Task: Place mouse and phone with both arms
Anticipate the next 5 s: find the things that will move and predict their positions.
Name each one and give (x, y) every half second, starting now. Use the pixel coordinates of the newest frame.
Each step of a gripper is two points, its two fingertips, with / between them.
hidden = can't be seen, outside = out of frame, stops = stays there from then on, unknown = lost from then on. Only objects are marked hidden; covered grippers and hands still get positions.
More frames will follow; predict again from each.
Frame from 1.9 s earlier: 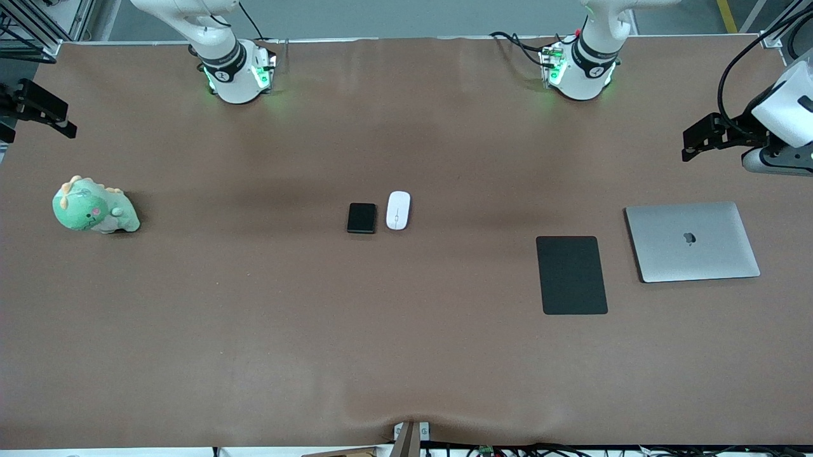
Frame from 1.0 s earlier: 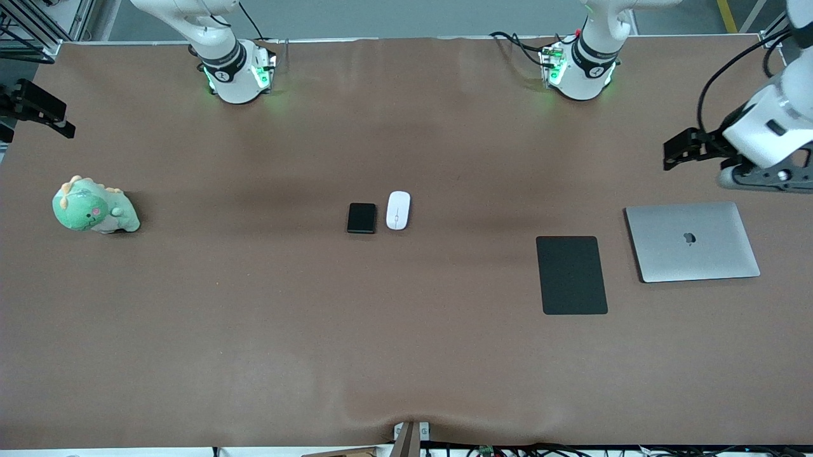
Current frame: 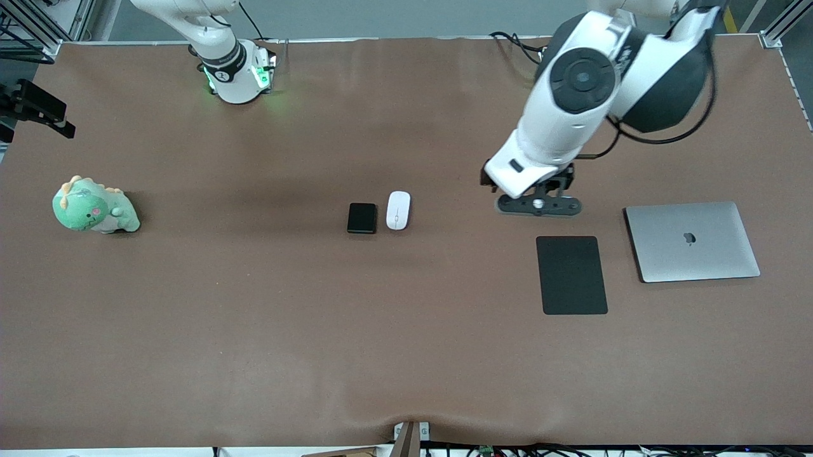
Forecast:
white computer mouse: (399, 211) (399, 211) (399, 211) hidden hidden hidden hidden hidden hidden hidden (511, 247)
robot's left gripper: (496, 188)/(542, 191) (439, 190)/(481, 193) (407, 201)/(445, 204) (388, 211)/(423, 214) (387, 211)/(419, 214) (385, 210)/(416, 213) (385, 211)/(413, 213) (387, 214)/(407, 215) (392, 217)/(414, 217) (437, 239)/(461, 235) (511, 266)/(535, 257)

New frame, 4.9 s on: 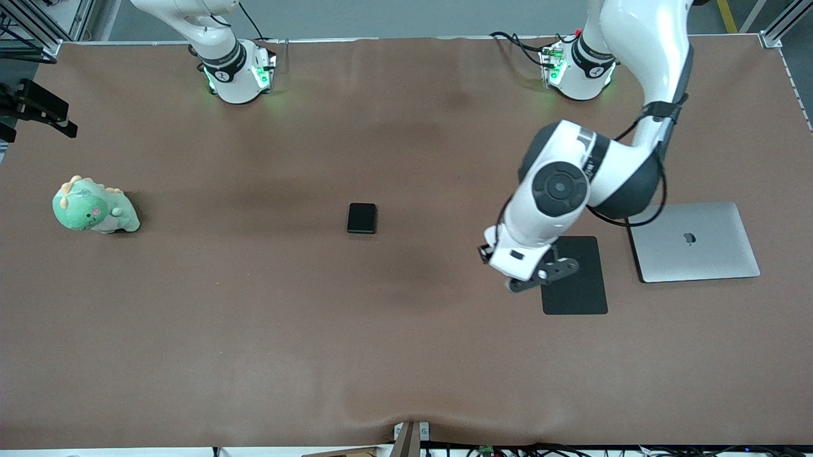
white computer mouse: (499, 246) (543, 250) (586, 255) (600, 258) (602, 259) (596, 262) (587, 268) (579, 272) (575, 274) stops
robot's left gripper: (492, 258)/(516, 250) (546, 273)/(570, 264) (582, 264)/(608, 259) (592, 263)/(617, 263) (587, 262)/(611, 263) (587, 267)/(610, 268) (575, 272)/(598, 274) (567, 277)/(589, 279) (561, 278)/(582, 280) (557, 278)/(587, 281) (562, 281)/(596, 285)
robot's right gripper: (18, 138)/(75, 133) (31, 140)/(88, 134) (76, 168)/(127, 161) (109, 162)/(158, 157) (160, 154)/(203, 153) (202, 159)/(244, 162) (251, 172)/(292, 175) (281, 190)/(319, 191) (307, 203)/(343, 205) (325, 221)/(358, 222) (338, 225)/(370, 226)

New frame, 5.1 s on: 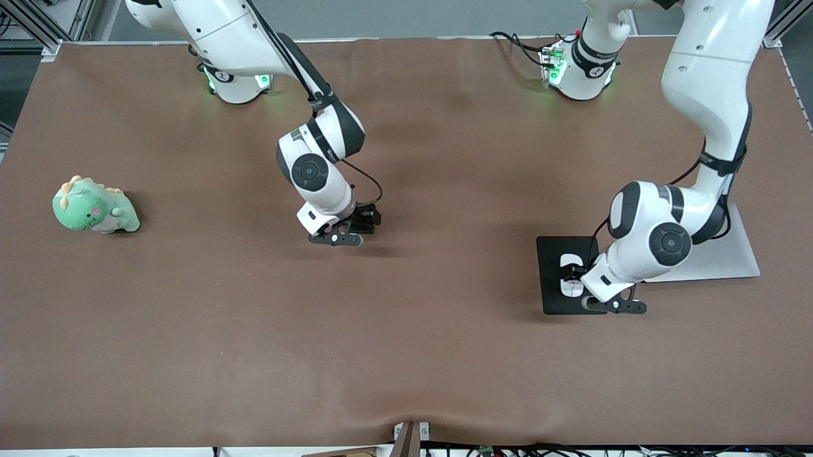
small black phone: (362, 218) (362, 218) (362, 218) (359, 218) (327, 214) (285, 209) (236, 206) (218, 203) (200, 199) stops
robot's left gripper: (567, 279)/(602, 282) (604, 255)/(644, 256) (640, 217)/(687, 218) (686, 168)/(741, 170) (694, 144)/(750, 151) stops
robot's right gripper: (340, 223)/(372, 225) (347, 221)/(379, 222) (348, 219)/(378, 221) (347, 217)/(373, 219) (312, 210)/(340, 215) (273, 206)/(301, 212) (223, 204)/(251, 209) (207, 202)/(233, 207) (183, 199)/(208, 202) stops

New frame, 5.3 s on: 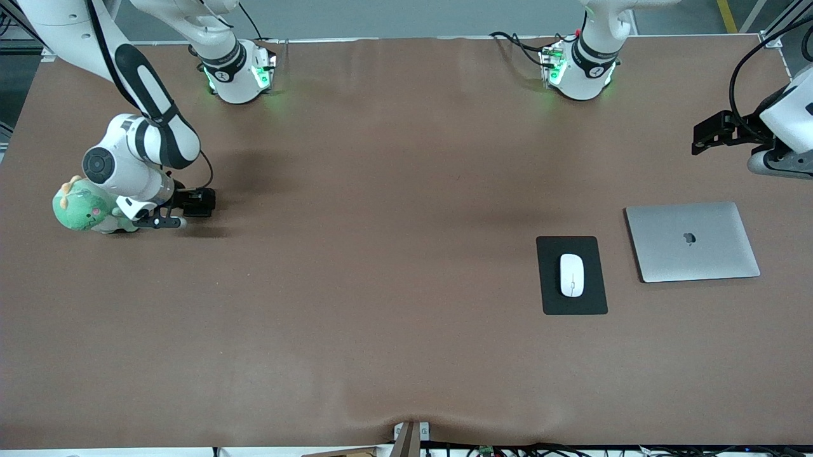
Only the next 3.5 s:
robot's right gripper: (181, 205)/(211, 205) (171, 217)/(202, 216) (141, 221)/(175, 219) (96, 217)/(136, 214) (54, 203)/(100, 199) (10, 152)/(65, 146) outside/(37, 90) outside/(20, 89)

